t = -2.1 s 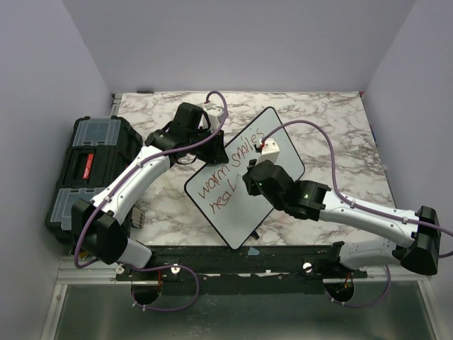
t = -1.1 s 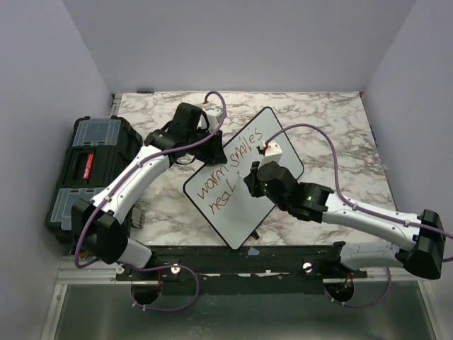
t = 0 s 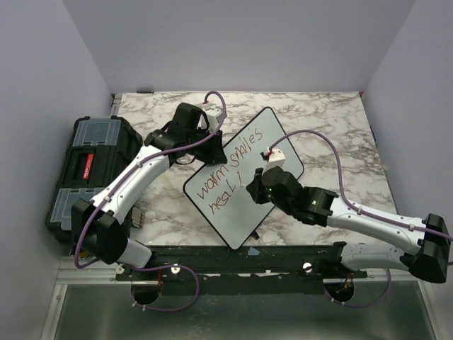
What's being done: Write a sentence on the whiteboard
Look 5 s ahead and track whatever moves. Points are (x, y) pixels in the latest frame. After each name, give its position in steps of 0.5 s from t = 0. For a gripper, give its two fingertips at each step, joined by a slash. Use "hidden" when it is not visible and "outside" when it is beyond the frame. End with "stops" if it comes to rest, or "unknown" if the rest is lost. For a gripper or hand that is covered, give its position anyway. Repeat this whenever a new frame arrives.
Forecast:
red-ink marker: (253, 189) (252, 185) (252, 181) (254, 183) (257, 186) (257, 183) (256, 180) (256, 180) (257, 176) stops
robot's right gripper: (248, 187)/(249, 187) (247, 182)/(248, 182) (247, 177)/(249, 177) (250, 180)/(252, 180) (252, 184)/(254, 183) (253, 178)/(255, 178) (252, 177)/(254, 176) (253, 175)/(255, 175) (252, 171)/(254, 171) (250, 171)/(251, 171) (248, 174)/(250, 173)

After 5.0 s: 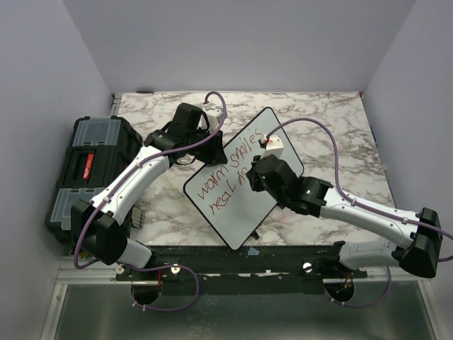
red-ink marker: (254, 176) (256, 180) (258, 184) (261, 177) (265, 170) (264, 170) (263, 173) (263, 171) (264, 170) (263, 172) (261, 175)
robot's right gripper: (248, 174)/(249, 173) (250, 179)/(252, 179) (253, 181)/(254, 180) (256, 181)/(258, 181) (259, 166)/(261, 165) (260, 168)/(262, 168) (259, 169)/(261, 169) (259, 168)/(261, 167) (260, 167)/(262, 167) (257, 168)/(259, 168) (255, 171)/(257, 171)

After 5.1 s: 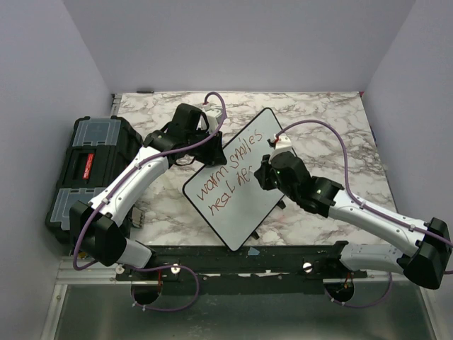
red-ink marker: (261, 175) (262, 177) (263, 175) (263, 171) (264, 172) (265, 175) (267, 172) (268, 167) (266, 163) (265, 163) (268, 169)
robot's right gripper: (255, 173)/(257, 173) (257, 175)/(259, 174) (259, 172)/(260, 172) (257, 167)/(259, 167) (258, 168)/(259, 168) (260, 172)/(262, 172) (263, 171)/(265, 171) (264, 163)/(266, 163) (262, 160)/(264, 160) (260, 160)/(262, 160) (264, 167)/(266, 166)

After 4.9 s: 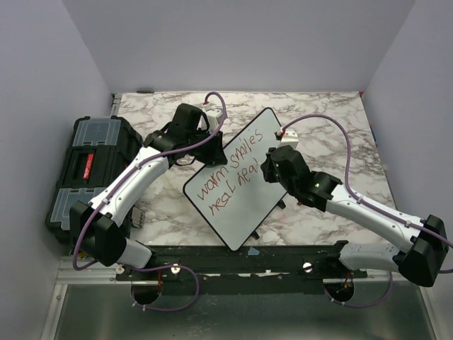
red-ink marker: (268, 168) (270, 173) (268, 169) (268, 165) (268, 160) (274, 156) (273, 158) (270, 160) (271, 158) (274, 157) (273, 154)
robot's right gripper: (263, 165)/(265, 165) (265, 170)/(267, 170) (263, 167)/(265, 167) (261, 161)/(263, 161) (263, 156)/(265, 156) (272, 150)/(274, 150) (268, 156)/(270, 156) (265, 158)/(267, 157) (267, 156)/(269, 156) (269, 154)/(271, 154) (269, 152)/(271, 151)

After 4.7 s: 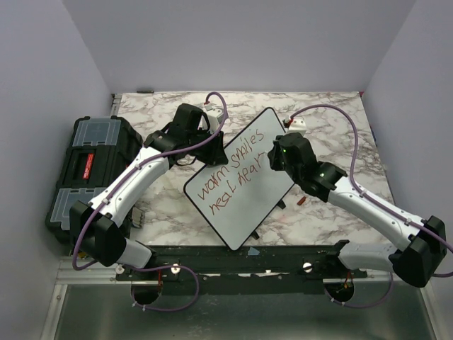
red-ink marker: (275, 157) (272, 152) (271, 152) (270, 153) (271, 157) (273, 164) (275, 164) (276, 164) (279, 161) (282, 156) (286, 152)
robot's right gripper: (270, 153)/(272, 153) (268, 149)/(270, 149) (266, 150)/(268, 150) (265, 151)/(267, 151) (265, 156)/(267, 156) (268, 162)/(269, 162) (269, 164)/(271, 164) (271, 166)/(273, 166) (274, 157)/(275, 157) (279, 149)/(281, 149) (282, 148)/(283, 149)

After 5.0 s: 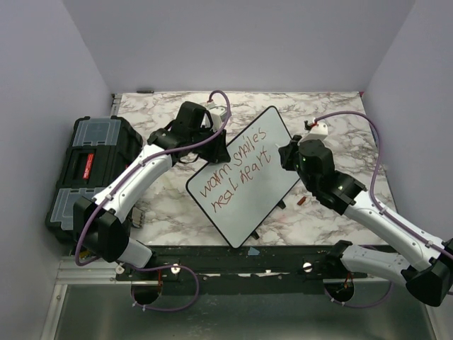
red-ink marker: (286, 152) (286, 151) (287, 147) (284, 147) (283, 151) (284, 154) (286, 155) (287, 156) (294, 157) (303, 158) (311, 161)
robot's right gripper: (282, 148)/(284, 148) (282, 148)/(284, 149) (283, 146)/(285, 146) (279, 145)/(281, 145) (277, 148)/(279, 148) (277, 153)/(278, 153) (280, 154)/(281, 154) (280, 155)/(282, 155) (281, 158)/(282, 158) (294, 154)/(295, 154) (304, 157)/(306, 157)

